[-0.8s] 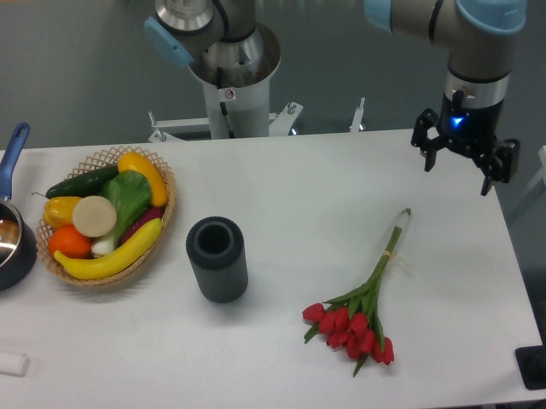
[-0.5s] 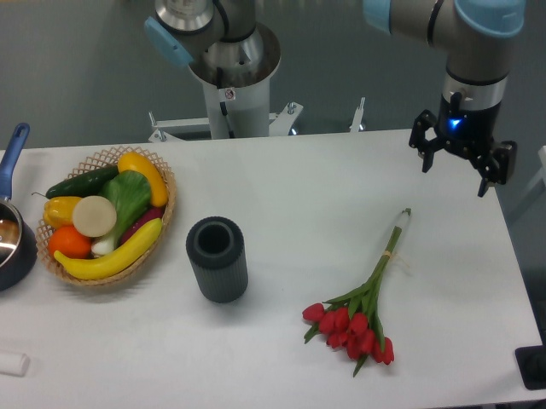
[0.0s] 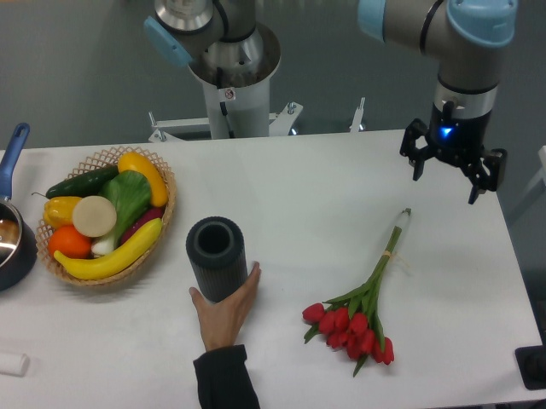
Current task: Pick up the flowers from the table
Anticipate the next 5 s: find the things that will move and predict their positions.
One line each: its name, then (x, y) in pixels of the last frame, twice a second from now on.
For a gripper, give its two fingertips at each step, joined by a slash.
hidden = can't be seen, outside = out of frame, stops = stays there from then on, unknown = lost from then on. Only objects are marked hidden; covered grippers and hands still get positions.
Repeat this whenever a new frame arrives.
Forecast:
bunch of red tulips: (360, 308) (360, 308) (360, 308) (360, 308) (360, 308) (360, 308) (357, 309) (357, 310) (363, 310) (363, 296) (376, 273)
dark grey ribbed vase: (217, 259) (203, 277) (193, 291) stops
gripper: (469, 199)/(419, 178) (445, 213)/(396, 196) (419, 253)/(371, 239) (402, 277)/(358, 261) (389, 295)/(347, 277) (384, 294)/(347, 278) (374, 292)/(357, 285) (373, 291)/(362, 287) (385, 290)/(374, 285) (374, 283)/(360, 279) (395, 256)/(380, 251)

